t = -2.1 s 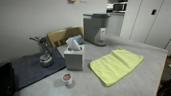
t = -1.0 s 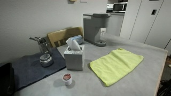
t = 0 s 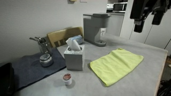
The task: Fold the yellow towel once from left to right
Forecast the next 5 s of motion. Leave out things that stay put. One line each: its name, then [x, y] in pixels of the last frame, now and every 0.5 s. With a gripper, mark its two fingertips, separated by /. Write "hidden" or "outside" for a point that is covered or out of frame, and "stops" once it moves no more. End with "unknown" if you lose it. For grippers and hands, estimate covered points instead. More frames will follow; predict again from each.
gripper: [153, 24]/[137, 31] [150, 31]/[136, 39] [137, 34]/[121, 38] [123, 46]/[109, 51] [118, 50]/[105, 55] [115, 55]/[102, 60] [105, 62]/[93, 68] [103, 66]/[91, 73] [104, 70]/[93, 77] [104, 72]/[95, 79] [104, 73]/[96, 79]

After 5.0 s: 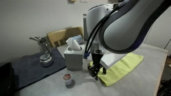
yellow towel: [116, 66] [116, 66] [114, 68] [112, 71] [111, 72] [112, 69] [115, 67] [119, 67] [120, 66] [120, 64] [120, 60]
gripper: [104, 73]/[96, 79] [103, 75]/[98, 79] [101, 78]/[100, 78] [98, 86]/[98, 86] [98, 84]/[98, 85] [99, 81]/[99, 81] [106, 74]/[106, 74] [121, 69]/[121, 69] [126, 65]/[126, 65] [124, 59]/[124, 59] [125, 52]/[125, 52]

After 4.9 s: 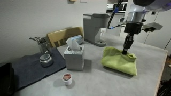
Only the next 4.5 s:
yellow towel: [119, 61] [121, 58] [121, 57] [122, 54] [124, 53] [124, 54] [124, 55] [124, 57] [124, 59] [124, 60]
gripper: [124, 54]/[124, 54] [126, 49]/[126, 49] [127, 47]/[127, 48] [128, 43]/[128, 43] [130, 42]/[130, 42] [133, 45]/[133, 45] [133, 44]/[133, 44] [131, 45]/[131, 46] [128, 44]/[131, 47] [132, 42]/[131, 46]

